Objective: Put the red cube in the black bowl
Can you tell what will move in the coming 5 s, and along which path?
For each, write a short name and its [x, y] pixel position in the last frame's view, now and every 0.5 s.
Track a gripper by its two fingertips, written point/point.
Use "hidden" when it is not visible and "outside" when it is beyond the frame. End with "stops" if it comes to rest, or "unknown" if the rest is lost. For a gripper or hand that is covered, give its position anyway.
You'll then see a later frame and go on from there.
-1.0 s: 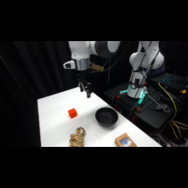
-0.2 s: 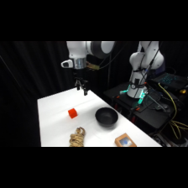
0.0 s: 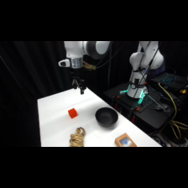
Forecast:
red cube: [73, 113] [73, 113] [73, 113] [73, 113] [73, 113] [73, 113] [72, 113] [72, 113] [72, 112] [72, 107] [75, 101]
gripper: [76, 89]/[83, 94] [70, 92]/[75, 98] [66, 99]/[71, 105] [66, 104]/[70, 110] [68, 108]/[72, 114] [69, 108]/[73, 114] [72, 109]/[76, 115] [73, 112]/[76, 115] [73, 111]/[75, 115] [73, 105]/[75, 109] [76, 99]/[79, 103]

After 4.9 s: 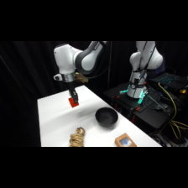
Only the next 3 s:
red cube: [73, 102] [81, 100] [94, 102] [103, 106] [103, 111] [103, 116] [104, 119]
gripper: [75, 100]/[77, 104] [82, 97]/[85, 101] [94, 100]/[99, 104] [103, 103]/[108, 107] [103, 108]/[108, 112] [102, 112]/[108, 117] [98, 110]/[106, 117]

